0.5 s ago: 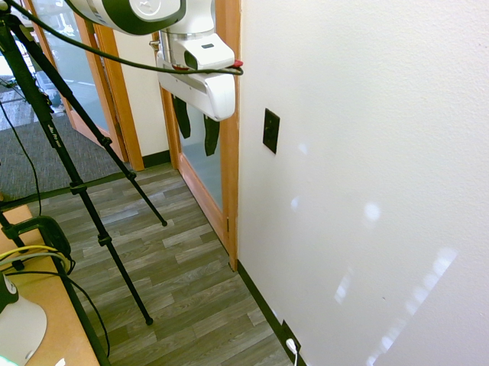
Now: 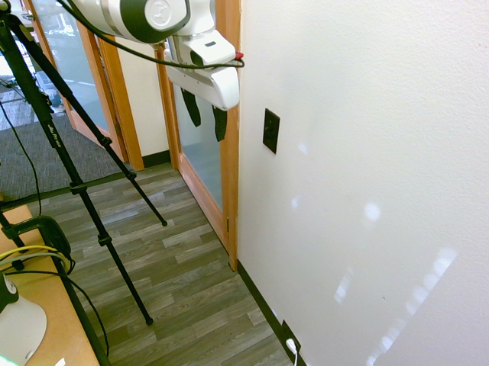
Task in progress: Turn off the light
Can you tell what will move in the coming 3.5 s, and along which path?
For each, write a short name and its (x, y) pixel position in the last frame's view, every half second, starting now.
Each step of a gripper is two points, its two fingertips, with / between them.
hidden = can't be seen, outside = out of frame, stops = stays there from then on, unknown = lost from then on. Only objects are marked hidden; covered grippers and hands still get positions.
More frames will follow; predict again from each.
gripper: (226, 137)/(206, 125) (260, 138)/(245, 125) (273, 136)/(260, 123) (270, 132)/(261, 122) (273, 130)/(268, 125) (270, 140)/(270, 139) (269, 139)/(269, 139) (260, 144)/(259, 143)

